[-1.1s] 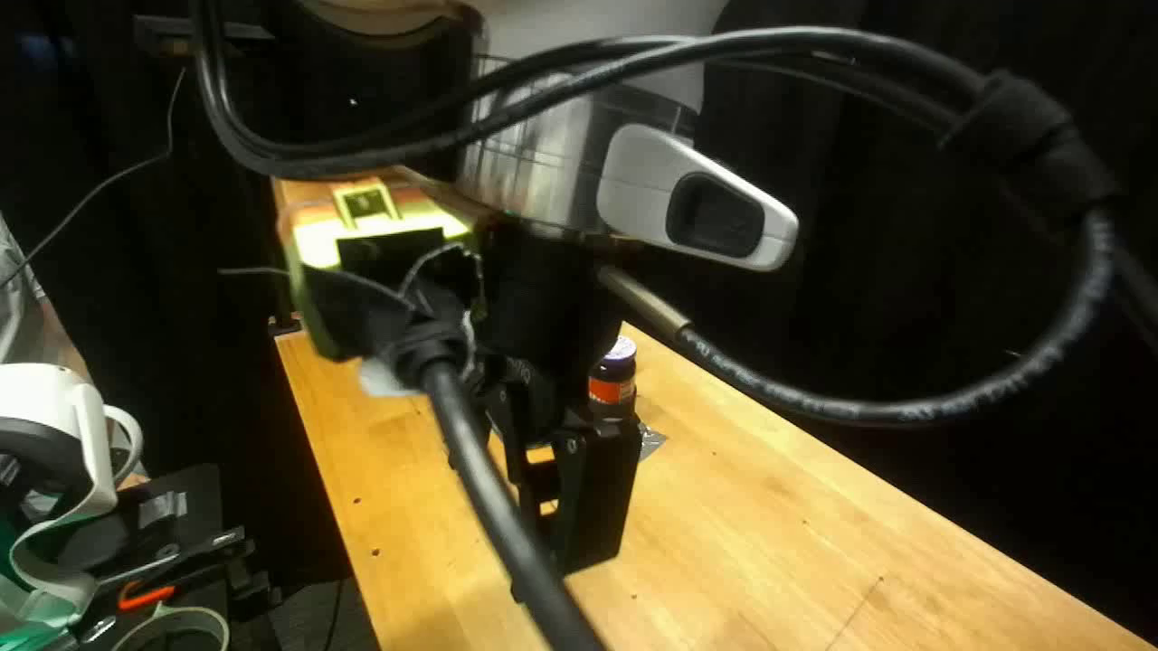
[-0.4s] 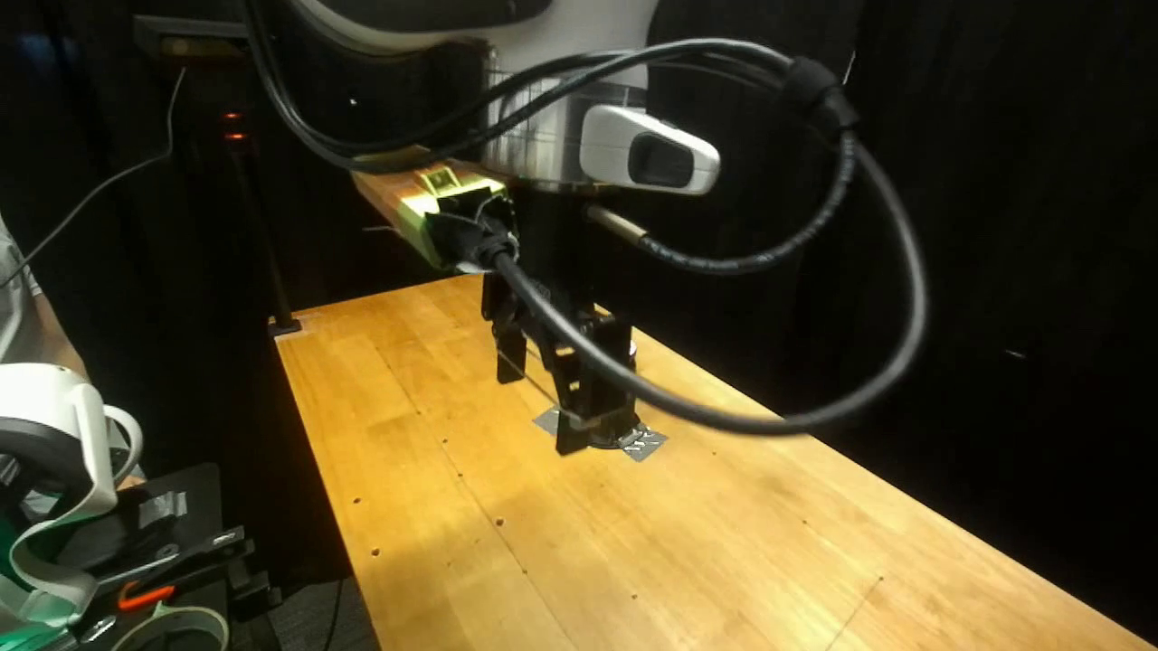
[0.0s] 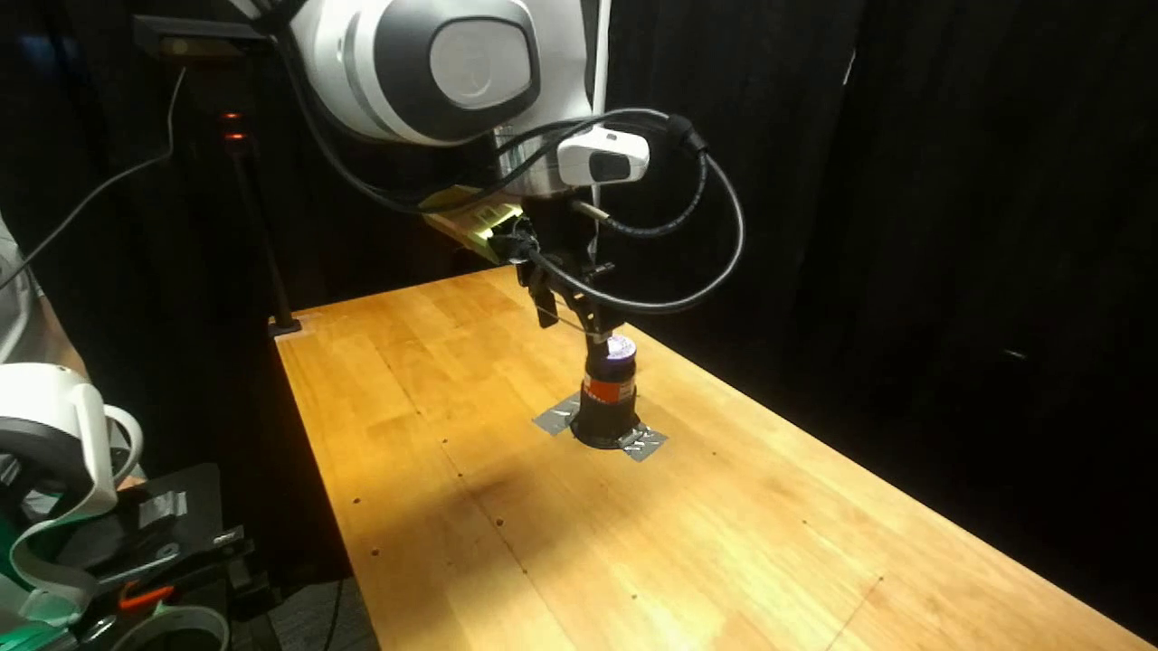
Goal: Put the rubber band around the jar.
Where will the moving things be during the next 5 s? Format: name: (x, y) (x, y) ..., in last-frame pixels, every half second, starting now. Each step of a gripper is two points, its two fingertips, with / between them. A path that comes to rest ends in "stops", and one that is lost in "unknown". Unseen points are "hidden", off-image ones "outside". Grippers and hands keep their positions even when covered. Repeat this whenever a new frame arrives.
thin rubber band: (572, 320) (604, 317) (620, 328) (629, 349) (632, 363) (626, 367) (612, 371) (600, 375) (589, 379) (579, 385) (573, 389)
gripper: (598, 358)/(551, 326) (629, 343)/(584, 317) (643, 352)/(600, 324) (649, 373)/(608, 343) (655, 384)/(615, 352) (647, 393)/(609, 359) (624, 403)/(588, 368) (616, 407)/(581, 371) (600, 403)/(576, 379) (589, 409)/(576, 396) (573, 426)/(566, 418)

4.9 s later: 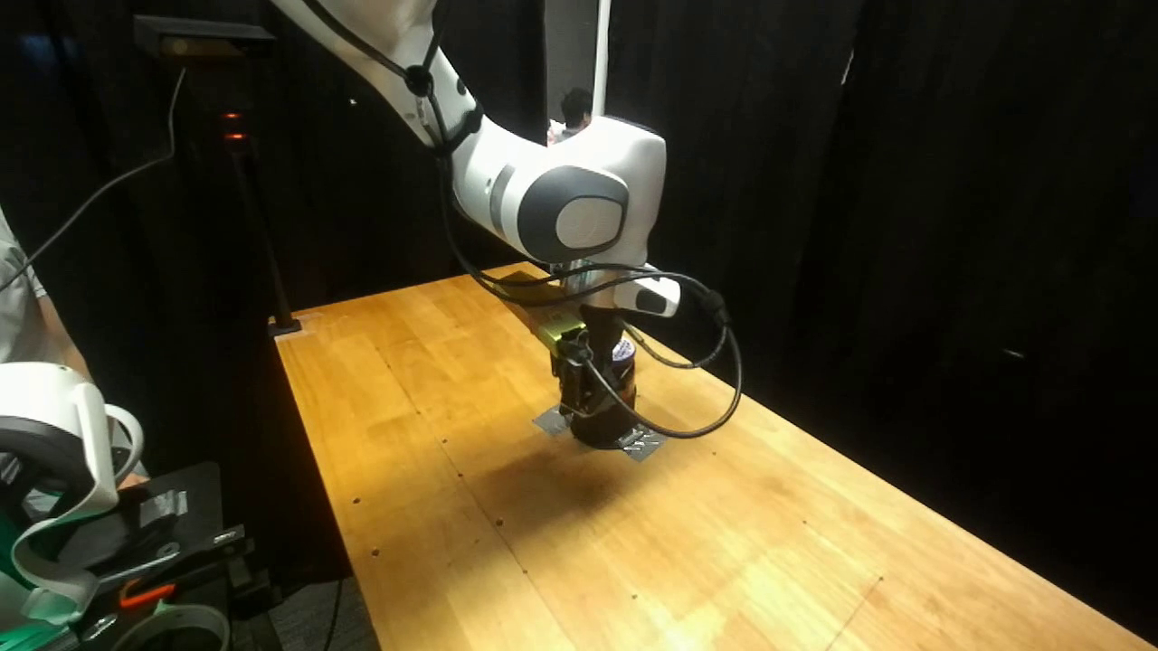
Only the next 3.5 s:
thin rubber band: (572, 389) (578, 388) (596, 379) (603, 373) (604, 379) (605, 385) (606, 396) (606, 407)
gripper: (579, 428)/(566, 413) (574, 416)/(573, 415) (591, 391)/(591, 390) (584, 364)/(584, 363) stops

